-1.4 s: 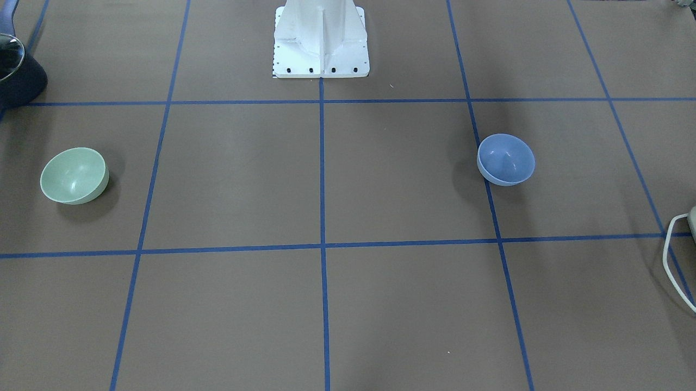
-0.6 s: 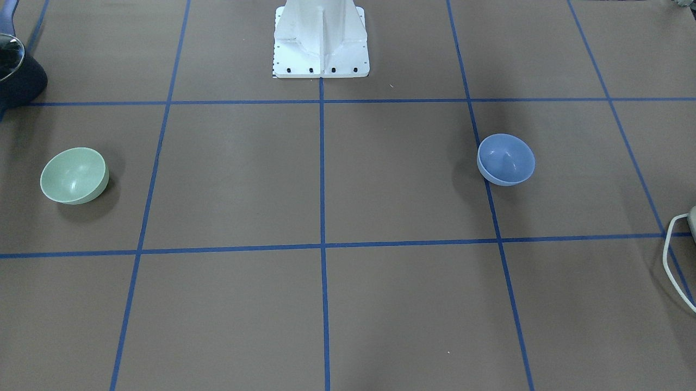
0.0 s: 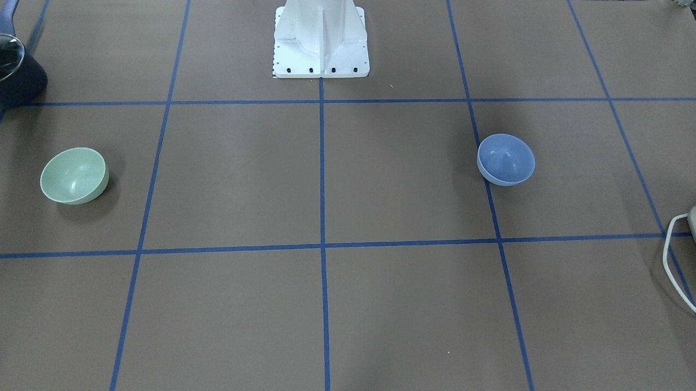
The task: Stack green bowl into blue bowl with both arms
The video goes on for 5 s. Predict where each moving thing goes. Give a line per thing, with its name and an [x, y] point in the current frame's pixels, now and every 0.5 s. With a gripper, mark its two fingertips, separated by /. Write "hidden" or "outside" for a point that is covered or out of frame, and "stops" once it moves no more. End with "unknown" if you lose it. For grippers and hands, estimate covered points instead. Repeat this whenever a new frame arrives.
blue bowl: [506, 160] [506, 160] [506, 160] [506, 160] [506, 160] [503, 158] [494, 153] [448, 157] [379, 166] [344, 170] [335, 171]
robot's left gripper: outside [692, 166]/[651, 159] [596, 177]/[558, 170] [553, 172]/[522, 164] [537, 171]/[528, 169] [535, 171]/[529, 169] [527, 166]/[526, 165] [486, 163]/[485, 162] [403, 166]/[402, 166] [365, 172]/[363, 172] [353, 171]/[351, 171]

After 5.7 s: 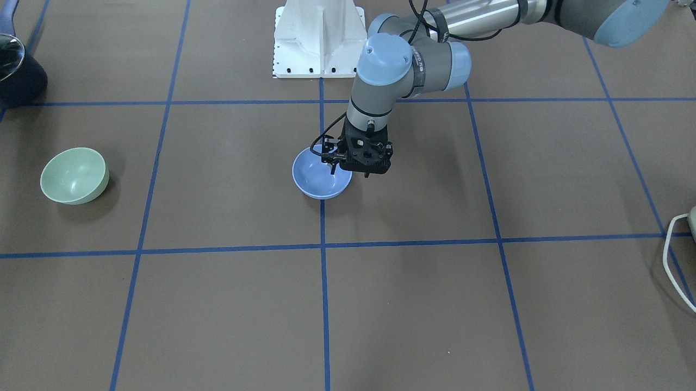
green bowl: [74, 176] [74, 176] [74, 176] [74, 176] [74, 176] [74, 176] [77, 178] [88, 179] [117, 180] [146, 180] [208, 173]
robot's left gripper: [363, 179]/[334, 176] [454, 178]/[411, 167] [685, 177]/[635, 163] outside outside outside outside outside outside stops
robot's right gripper: outside outside outside [19, 185]/outside [55, 185]/[10, 190] [59, 185]/[22, 191] [51, 186]/[40, 187] [54, 184]/[51, 185] [65, 180]/[63, 181] [118, 183]/[116, 184] [231, 163]/[229, 163]

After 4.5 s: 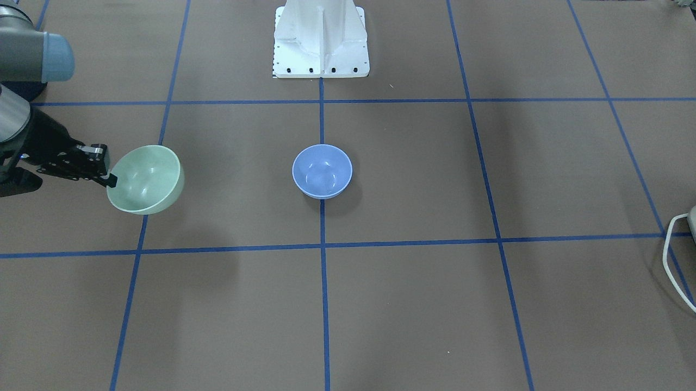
green bowl: [146, 180] [208, 173] [269, 165] [325, 159] [326, 164] stops
robot's right gripper: [117, 184]/[115, 184] [230, 163]/[228, 163] [290, 149]/[288, 149] [296, 157]/[294, 157] [293, 161]/[291, 161] [298, 167]/[296, 167] [297, 168]/[295, 168] [298, 171]/[285, 170] [275, 188]/[234, 187] [143, 227]/[93, 231] outside

